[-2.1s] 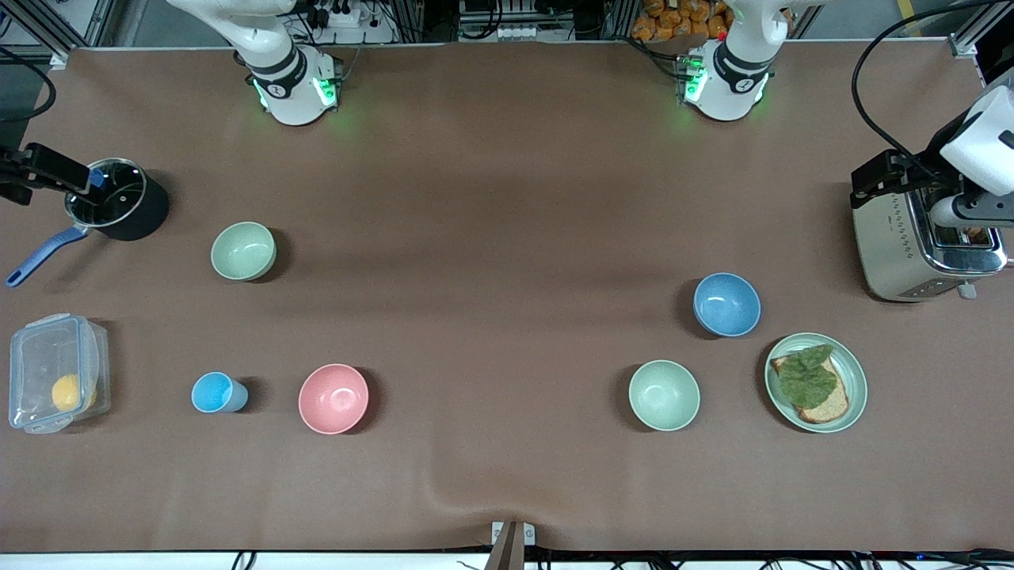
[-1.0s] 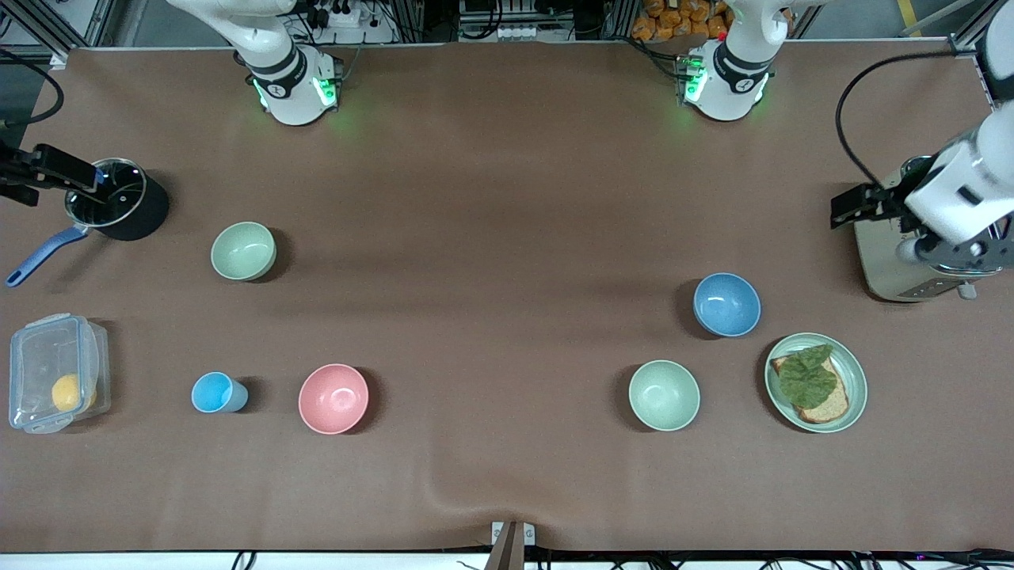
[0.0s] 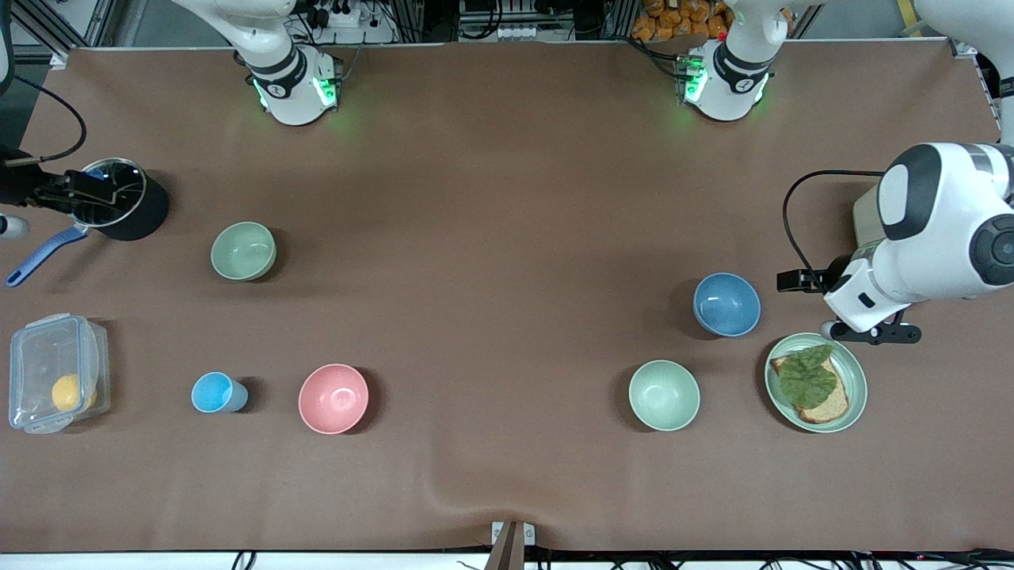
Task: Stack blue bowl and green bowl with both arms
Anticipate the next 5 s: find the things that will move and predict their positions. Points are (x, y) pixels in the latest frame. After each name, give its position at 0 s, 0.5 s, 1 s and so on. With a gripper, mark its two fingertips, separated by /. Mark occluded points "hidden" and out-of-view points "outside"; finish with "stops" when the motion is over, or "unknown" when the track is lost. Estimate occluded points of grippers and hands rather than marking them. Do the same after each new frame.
green bowl: (242, 250) (242, 250) (242, 250) (242, 250) (242, 250) (247, 250) (253, 241) (262, 240) (321, 239) (394, 239) (451, 230)
blue bowl: (726, 304) (726, 304) (726, 304) (726, 304) (726, 304) (726, 304) (726, 304) (729, 312) (727, 322) (717, 329) (698, 329)
robot's left gripper: (781, 287)/(831, 289) (764, 294)/(811, 296) (746, 294)/(790, 296) (737, 308)/(779, 309) (729, 314)/(770, 316) (734, 315)/(776, 318) (739, 317)/(766, 319) (750, 319)/(755, 319) (754, 326)/(757, 326) (748, 330)/(751, 329) (724, 327)/(726, 326)
robot's right gripper: (74, 209)/(123, 206) (119, 220)/(160, 216) (155, 231)/(195, 227) (171, 240)/(210, 237) (194, 252)/(223, 250) (215, 254)/(225, 254) (225, 245)/(226, 245) (232, 241)/(233, 241) (293, 235)/(294, 235) (368, 229)/(370, 229) (431, 217)/(432, 218)

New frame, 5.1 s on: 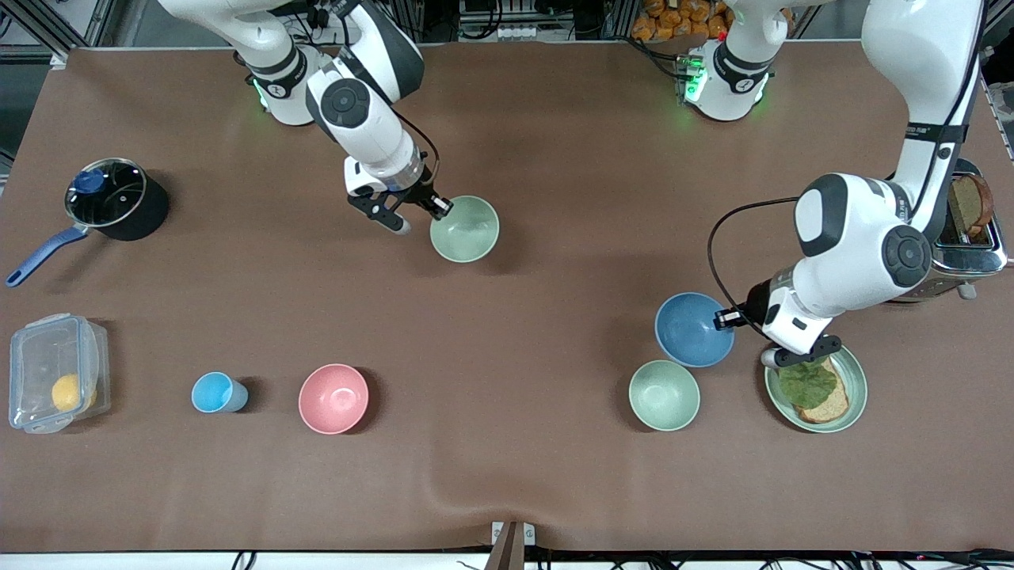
green bowl: (464, 228) (472, 231) (480, 234) stops
blue bowl: (694, 329) (665, 322) (635, 315) (612, 307) (598, 301) (572, 273) (566, 237) (564, 229) (518, 218) (492, 225) (487, 229)
robot's left gripper: (717, 325)/(719, 325) (674, 313)/(676, 313) (652, 308)/(654, 308) (635, 301)/(637, 301) (623, 295)/(625, 294) (596, 271)/(599, 270) (593, 229)/(596, 228) (596, 227)/(598, 226) (540, 210)/(543, 210) (518, 222)/(520, 222) (514, 227)/(516, 227)
robot's right gripper: (438, 216)/(439, 216) (455, 209)/(456, 210) (460, 220)/(461, 221) (449, 222)/(469, 237) (433, 227)/(464, 251) (411, 237)/(438, 267) (406, 238)/(422, 273) (418, 243)/(426, 280) (438, 246)/(440, 283) (449, 241)/(450, 278) (450, 240)/(452, 277)

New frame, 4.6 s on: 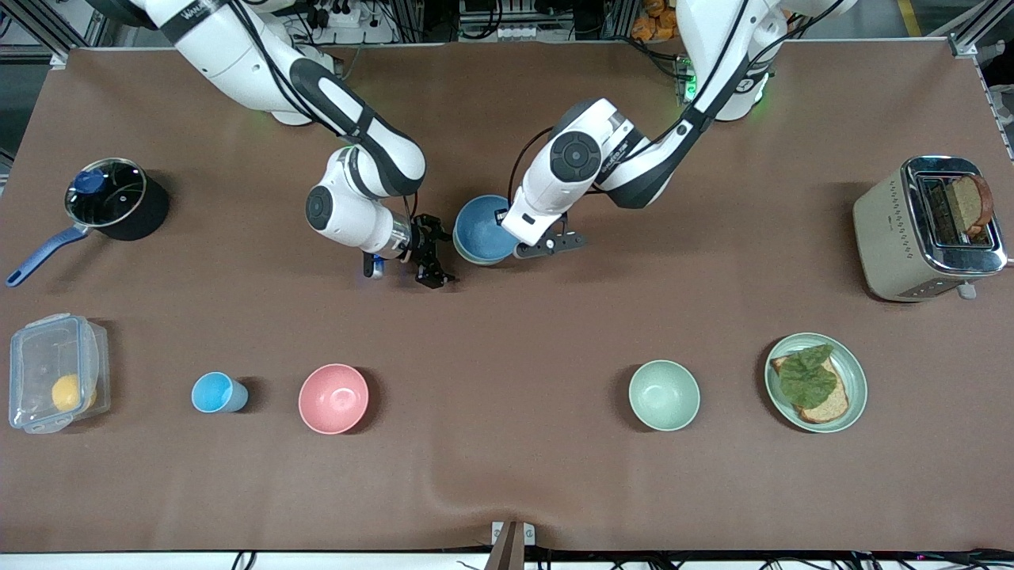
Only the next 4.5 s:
robot's left gripper: (516, 225)/(519, 225) (512, 227)/(514, 227) (500, 222)/(511, 221) (495, 241)/(535, 235) (570, 296)/(616, 281) (684, 321)/(734, 301) (806, 275)/(866, 260) (826, 224)/(892, 218) (844, 211)/(913, 207) (857, 214)/(926, 211)
robot's right gripper: (449, 240)/(451, 277) (450, 240)/(452, 277) (450, 240)/(452, 277) (451, 239)/(453, 276) (452, 234)/(456, 271) (422, 220)/(433, 258) (359, 206)/(379, 242) (277, 200)/(306, 235) (179, 202)/(216, 231) (123, 190)/(170, 219)

